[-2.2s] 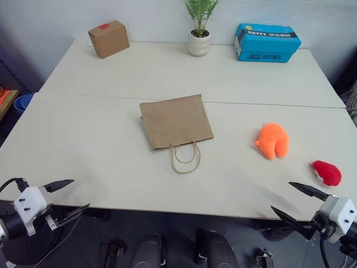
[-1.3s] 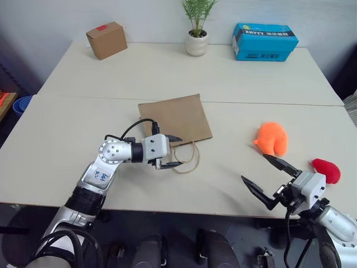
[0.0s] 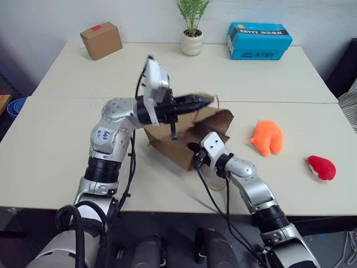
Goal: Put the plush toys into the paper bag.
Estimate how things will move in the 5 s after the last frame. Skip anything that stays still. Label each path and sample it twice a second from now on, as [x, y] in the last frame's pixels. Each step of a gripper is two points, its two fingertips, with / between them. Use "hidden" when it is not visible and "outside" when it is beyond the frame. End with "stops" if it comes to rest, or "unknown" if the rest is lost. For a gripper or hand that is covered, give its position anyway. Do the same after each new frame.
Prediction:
brown paper bag: [187, 132] [185, 130] [184, 133] [184, 134] [184, 133] [182, 131] [181, 130] [179, 131] [179, 134] stops
orange plush toy: [269, 138] [269, 138] [269, 138] [269, 138] [264, 137] [237, 139] [197, 140] [186, 137] [187, 139] stops
red plush toy: [324, 169] [324, 169] [324, 169] hidden [324, 169] hidden [324, 169] [324, 169] [324, 169] [324, 169] [271, 159]
left gripper: [213, 98]/[213, 100] [210, 79]/[210, 82] [212, 90]/[212, 93] [209, 96]/[209, 99] [206, 97]/[206, 99] [203, 95]/[203, 98] [206, 96]/[206, 99] [204, 98]/[204, 101] [201, 101]/[201, 103] [203, 105]/[203, 108] [202, 104]/[202, 107]
right gripper: [196, 133]/[184, 141] [194, 138]/[186, 145] [215, 142]/[205, 150] [272, 144]/[249, 152] [277, 136]/[261, 141] [243, 138]/[240, 142] [203, 138]/[201, 142] [212, 132]/[203, 141] [293, 152]/[269, 168] [343, 171]/[314, 180] [277, 155]/[263, 162]

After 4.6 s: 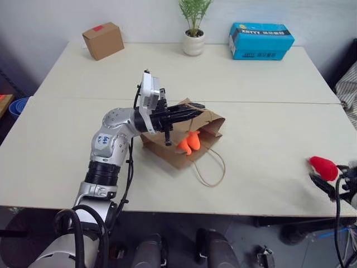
brown paper bag: [181, 135] [180, 134] [178, 132] [176, 132] [175, 134] [179, 133] [198, 130] [215, 129] [216, 130] stops
orange plush toy: [188, 141] [187, 140] [184, 137] [180, 138] [178, 141] [177, 138] hidden hidden [208, 138] hidden hidden
red plush toy: [324, 169] [258, 156] [210, 138] [193, 133] [191, 136] [194, 133] hidden hidden hidden hidden hidden
left gripper: [205, 106]/[204, 109] [202, 104]/[201, 106] [205, 106]/[205, 109] [206, 106]/[206, 109] [205, 105]/[204, 107] [203, 102]/[203, 105] [201, 94]/[202, 99] [190, 92]/[193, 105] [171, 108]/[176, 132] [184, 122]/[196, 145] [195, 129]/[202, 140]
right gripper: [336, 166]/[309, 174] [262, 152]/[252, 159] [210, 134]/[207, 140] [199, 127]/[187, 139] [210, 143]/[198, 154] [216, 151]/[211, 155] [225, 137]/[223, 139] [244, 124]/[241, 129] [271, 118]/[263, 133] [281, 138]/[269, 161] [287, 145]/[268, 173]

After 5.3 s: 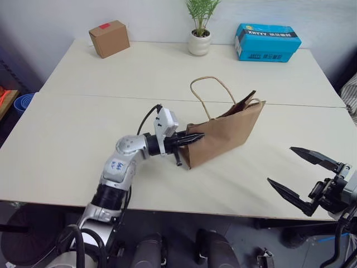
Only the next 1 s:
brown paper bag: [219, 132] [213, 155] [207, 152]
left gripper: [201, 132]/[205, 135] [186, 140]/[189, 145] [147, 131]/[150, 154]
right gripper: [289, 148]/[267, 178] [287, 155]/[267, 189] [294, 152]/[280, 184]

